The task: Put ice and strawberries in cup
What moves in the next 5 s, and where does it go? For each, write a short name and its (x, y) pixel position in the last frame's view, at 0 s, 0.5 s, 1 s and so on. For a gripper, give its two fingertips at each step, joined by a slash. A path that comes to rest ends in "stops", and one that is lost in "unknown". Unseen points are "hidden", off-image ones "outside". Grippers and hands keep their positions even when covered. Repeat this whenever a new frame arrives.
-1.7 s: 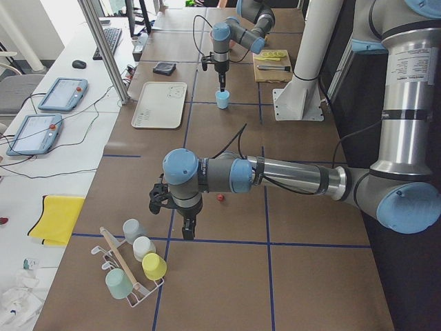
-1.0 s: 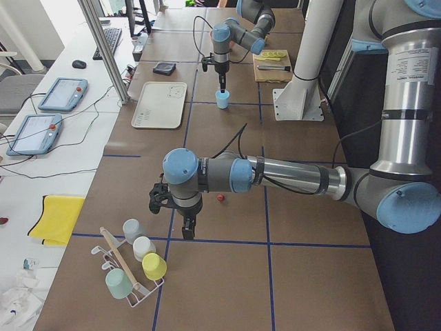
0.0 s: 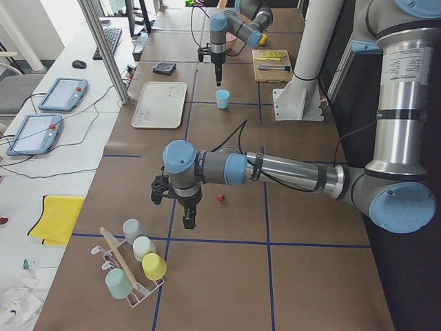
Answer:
small red strawberry: (220, 197) hidden hidden hidden (220, 197) (220, 197) (220, 197) (220, 197) (221, 194) (221, 182) (214, 145)
robot's left gripper: (192, 226)/(196, 202) (201, 210)/(202, 188) (215, 201)/(212, 182) (222, 201)/(219, 184) (221, 205)/(218, 187) (220, 205)/(218, 189) (220, 204)/(218, 191) (220, 202)/(218, 194) (220, 199)/(219, 194) (220, 188)/(219, 183) (212, 150)/(211, 146)
robot's right gripper: (219, 87)/(219, 77) (212, 70)/(211, 62) (205, 53)/(204, 46) (201, 39)/(199, 32) (200, 28)/(197, 21) (200, 23)/(197, 16) (200, 21)/(197, 15) (200, 21)/(197, 15) (200, 20)/(198, 14) (202, 18)/(199, 11) (204, 11)/(201, 4)

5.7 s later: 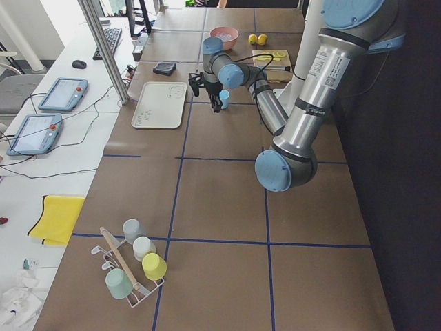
small red strawberry: (216, 108) (216, 96) (218, 93) (221, 91) (222, 90) (223, 89) hidden hidden hidden hidden hidden
robot's left gripper: (217, 109)/(215, 105) (215, 99)/(214, 95) (218, 95)/(217, 92) (222, 94)/(221, 91) (222, 92)/(221, 89) (222, 92)/(221, 89) (222, 92)/(220, 87) (223, 93)/(219, 83) (217, 94)/(214, 84) (208, 100)/(207, 90) (199, 119)/(201, 108)

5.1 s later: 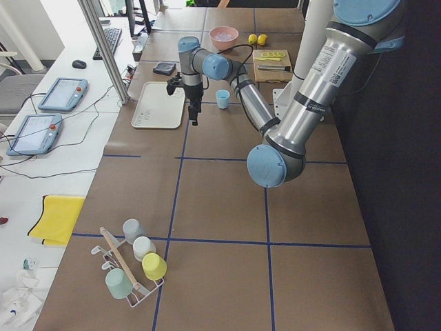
robot's left gripper: (196, 124)/(200, 112) (185, 164)/(193, 148) (180, 214)/(187, 192) (186, 244)/(190, 219) (186, 246)/(190, 221) (182, 249)/(187, 223) (179, 255)/(184, 230) (181, 254)/(185, 228) (188, 252)/(190, 226) stops

